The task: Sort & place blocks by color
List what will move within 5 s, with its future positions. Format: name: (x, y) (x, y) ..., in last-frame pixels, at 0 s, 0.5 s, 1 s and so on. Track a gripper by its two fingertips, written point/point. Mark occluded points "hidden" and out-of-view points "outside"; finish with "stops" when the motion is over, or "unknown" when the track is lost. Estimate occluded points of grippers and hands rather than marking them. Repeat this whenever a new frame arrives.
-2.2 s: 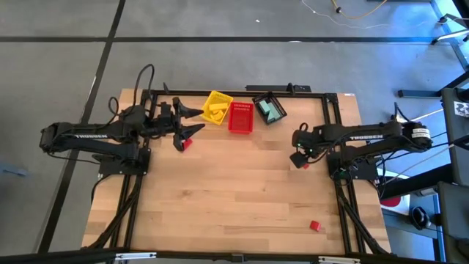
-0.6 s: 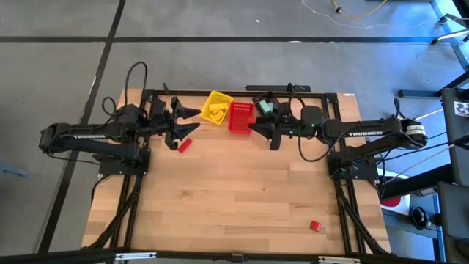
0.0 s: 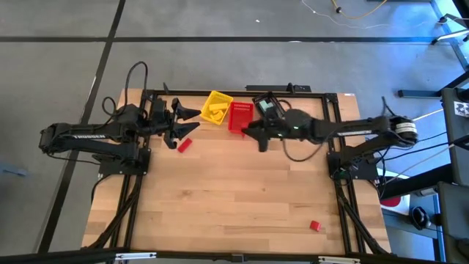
red block: (244, 131) (242, 123) stops
robot's left gripper: (201, 112)/(200, 123) (201, 112)/(200, 122) (201, 112)/(200, 122) (201, 113)/(200, 123) (202, 114)/(200, 125) (202, 116)/(201, 126) (202, 115)/(202, 125) (203, 116)/(203, 126) (204, 123)/(206, 133) (185, 136)/(191, 144) (179, 145)/(187, 152)
robot's right gripper: (243, 130)/(245, 125) (235, 116)/(238, 113) (236, 117)/(240, 114) (229, 114)/(238, 107) (248, 136)/(253, 127) (269, 131)/(268, 121) stops

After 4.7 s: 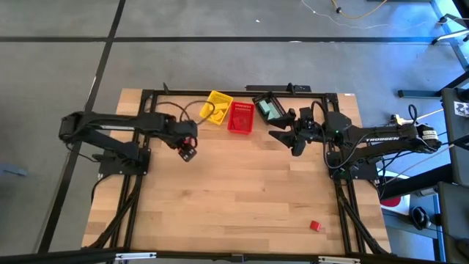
long red block: (185, 145) (185, 145) (185, 145) (189, 143) (209, 134) (229, 126) (245, 120) stops
robot's left gripper: (181, 143)/(188, 150) (182, 143)/(189, 150) (180, 142)/(188, 148) (179, 146)/(185, 151) (205, 129)/(207, 132) (235, 114)/(238, 117) (241, 119)/(244, 121) (242, 116)/(248, 119) (241, 98)/(248, 104) (212, 118)/(213, 127) (202, 115)/(202, 125)

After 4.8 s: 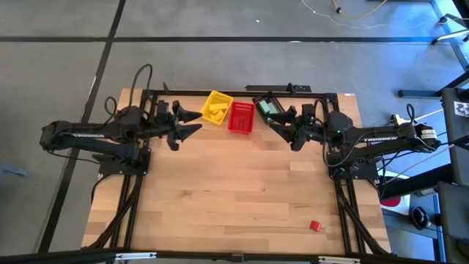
red cube: (315, 226) (315, 226) (315, 226) (315, 226) (315, 226) hidden hidden hidden (254, 161) (249, 142) (246, 132)
robot's right gripper: (270, 125)/(268, 116) (264, 134)/(264, 125) (287, 188)/(290, 179) (310, 215)/(316, 206) (322, 229)/(327, 218) (315, 232)/(322, 221) (315, 226)/(321, 218) (287, 204)/(290, 199) (249, 155)/(248, 150) (248, 143)/(246, 137) (241, 124)/(243, 120)

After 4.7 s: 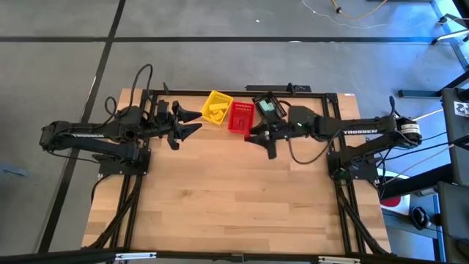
red cube: (248, 134) (245, 131) (243, 127) stops
robot's left gripper: (202, 115)/(202, 124) (202, 115)/(202, 124) (202, 114)/(202, 124) (202, 114)/(202, 124) (202, 115)/(202, 124) (203, 117)/(202, 126) (200, 116)/(199, 124) (188, 125)/(188, 125) (180, 135)/(180, 135) (187, 143)/(187, 143) (187, 143)/(187, 144)
robot's right gripper: (246, 139)/(245, 134) (240, 124)/(244, 121) (241, 123)/(245, 120) (237, 122)/(246, 116) (249, 126)/(253, 116) (269, 138)/(267, 124) (269, 137)/(267, 123) (269, 137)/(267, 124) (269, 137)/(267, 124) (269, 136)/(267, 125) (297, 158)/(293, 150)

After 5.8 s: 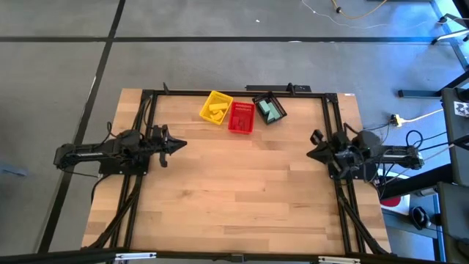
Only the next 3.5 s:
robot's right gripper: (307, 155)/(307, 155) (297, 157)/(297, 157) stops

